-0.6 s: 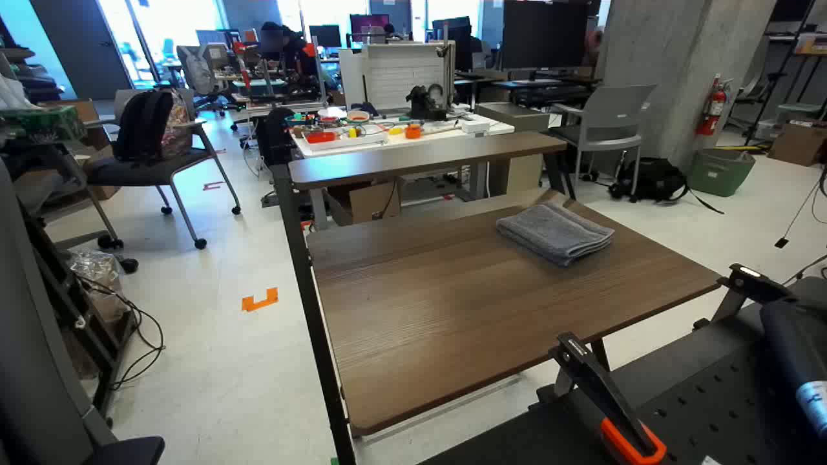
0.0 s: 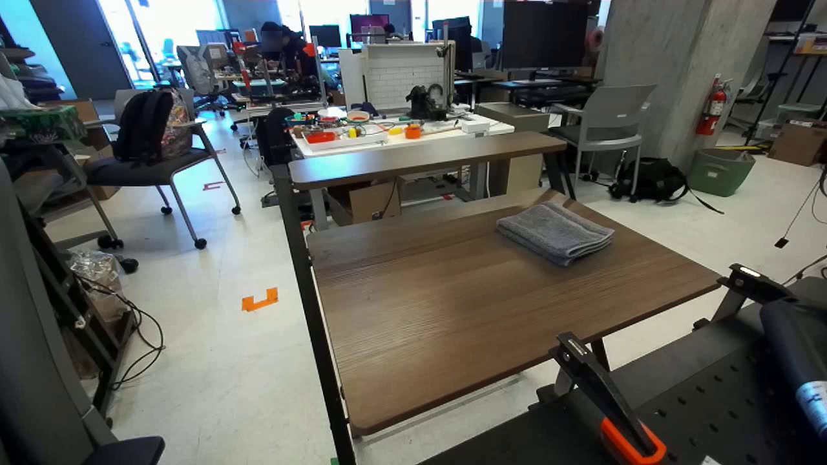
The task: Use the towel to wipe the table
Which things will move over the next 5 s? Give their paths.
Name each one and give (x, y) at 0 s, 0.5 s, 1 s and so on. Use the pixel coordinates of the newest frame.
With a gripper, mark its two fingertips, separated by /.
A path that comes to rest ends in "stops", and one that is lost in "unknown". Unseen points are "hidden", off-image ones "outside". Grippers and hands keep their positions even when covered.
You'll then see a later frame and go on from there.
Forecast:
folded gray towel: (554, 232) (554, 232) (554, 232) (554, 232) (554, 232) (554, 232) (554, 232) (546, 234) (538, 236) (528, 238) (505, 247)
gripper: outside outside outside (736, 1)/outside (666, 103)/(617, 107) (623, 169)/(582, 177) (620, 179)/(579, 187) (614, 212)/(574, 223) (600, 241)/(563, 253) (571, 251)/(538, 269) (535, 260)/(502, 281)

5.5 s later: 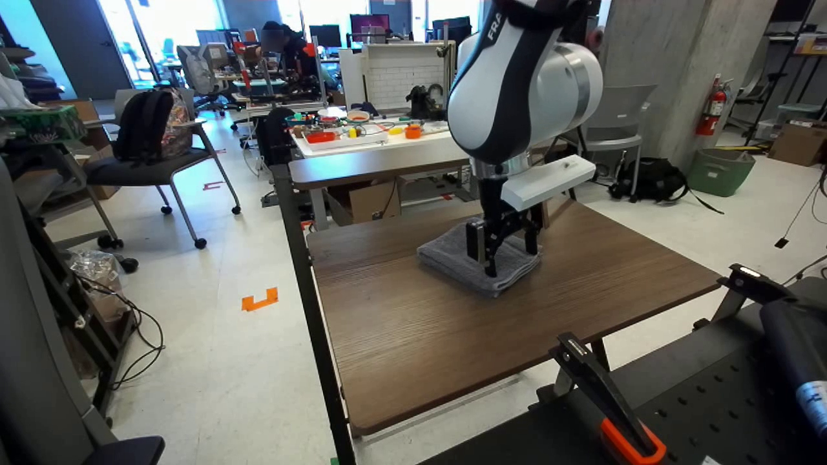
folded gray towel: (479, 257) (479, 257) (479, 257) (479, 257) (482, 256) (503, 247) (532, 236) (552, 230) (552, 230) (550, 230) (520, 235)
gripper: (531, 253)/(494, 275) (540, 226)/(499, 245) (523, 211)/(480, 223) (517, 225)/(476, 235) (522, 250)/(483, 261) (539, 241)/(501, 252) (580, 229)/(542, 238) (590, 216)/(553, 224) (583, 209)/(547, 216) (577, 230)/(542, 237) (559, 240)/(525, 249)

